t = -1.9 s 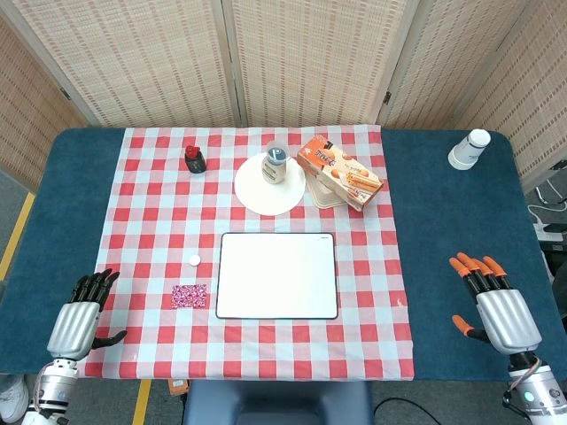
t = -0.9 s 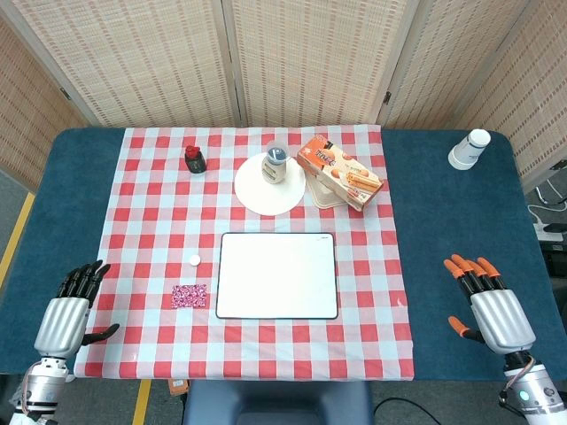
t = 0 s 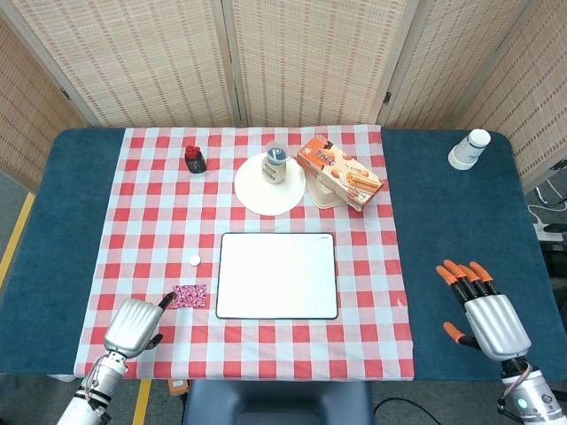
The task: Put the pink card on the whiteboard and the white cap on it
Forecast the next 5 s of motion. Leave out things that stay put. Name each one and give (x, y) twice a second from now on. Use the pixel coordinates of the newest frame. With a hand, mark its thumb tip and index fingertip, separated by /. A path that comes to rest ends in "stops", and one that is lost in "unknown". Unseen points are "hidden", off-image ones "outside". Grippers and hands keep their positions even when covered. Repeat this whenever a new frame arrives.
pink patterned card: (189, 297) (189, 297) (189, 297) (189, 297) (189, 297) (189, 297) (189, 297) (194, 294) (233, 279) (269, 275) (285, 281)
left robot hand: (161, 336)/(175, 294) (182, 325)/(190, 284) (185, 318)/(190, 280) (186, 316)/(192, 280) (186, 313)/(191, 279) (185, 310)/(189, 278) (184, 307)/(187, 279) (188, 304)/(191, 275) (225, 289)/(231, 260) (262, 285)/(268, 256) (279, 290)/(284, 261)
right robot hand: (446, 324)/(439, 268) (447, 324)/(441, 267) (449, 322)/(444, 265) (449, 322)/(444, 264) (449, 321)/(444, 264) (450, 321)/(444, 263) (450, 321)/(445, 263) (450, 321)/(445, 263) (453, 322)/(449, 264) stops

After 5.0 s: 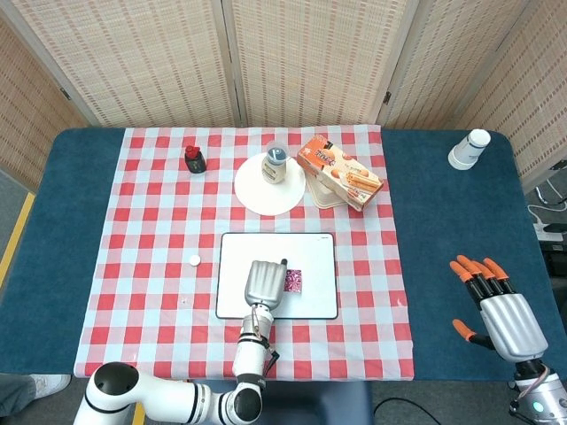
left robot hand: (279, 290)/(284, 261) (273, 285)/(279, 254) (228, 272)/(234, 242) (196, 267)/(200, 240) (195, 267)/(198, 243) (194, 266)/(198, 245) (194, 266)/(198, 246) (194, 266)/(198, 246) (201, 266)/(205, 247) (243, 277)/(248, 257) (277, 285)/(282, 265)
right robot hand: (455, 321)/(452, 263) (455, 321)/(451, 263) (452, 322)/(447, 264) (450, 322)/(444, 265) (452, 322)/(446, 265) (453, 324)/(447, 265) (452, 325)/(446, 266) (453, 323)/(448, 265) (453, 323)/(447, 264) (450, 327)/(444, 269) (448, 330)/(441, 272)

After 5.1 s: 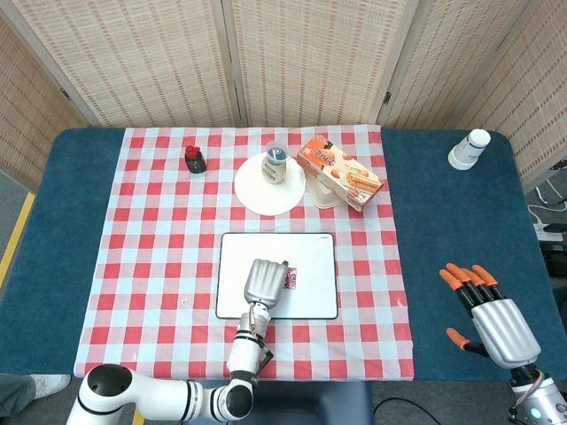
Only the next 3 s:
left robot hand: (280, 285)/(285, 266) (283, 282)/(290, 262) (284, 281)/(291, 260) (281, 280)/(288, 256) (265, 280)/(271, 246) (197, 278)/(195, 225) (144, 308)/(140, 252)

